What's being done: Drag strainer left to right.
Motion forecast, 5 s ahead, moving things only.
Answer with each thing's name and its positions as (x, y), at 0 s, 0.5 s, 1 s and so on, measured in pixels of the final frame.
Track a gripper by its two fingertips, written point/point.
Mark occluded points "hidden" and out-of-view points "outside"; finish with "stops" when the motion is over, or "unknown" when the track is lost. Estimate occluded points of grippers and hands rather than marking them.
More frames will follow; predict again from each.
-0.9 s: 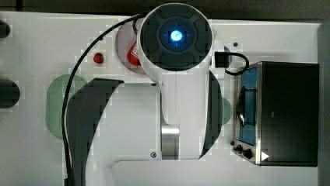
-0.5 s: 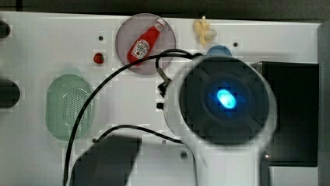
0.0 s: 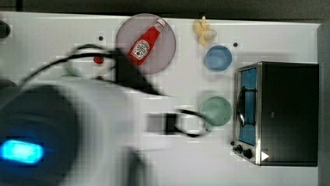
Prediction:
green oval strainer: (70, 107) (70, 107) (70, 107) (70, 107) (72, 106) (80, 106) (85, 104) (104, 104) (130, 105) (150, 106) (162, 106)
gripper: (142, 125)/(113, 94) (50, 137)/(32, 109) (47, 134)/(40, 108) (65, 125)/(64, 101) (87, 122)/(89, 102) (92, 117)/(94, 96) (100, 120)/(102, 99) (122, 119)/(123, 99) (143, 118)/(144, 97) (166, 120)/(166, 100) (178, 119)/(177, 98)

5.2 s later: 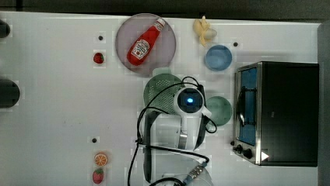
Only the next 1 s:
gripper: (185, 119)/(183, 99) (187, 122)/(183, 101) (172, 113)/(160, 91)

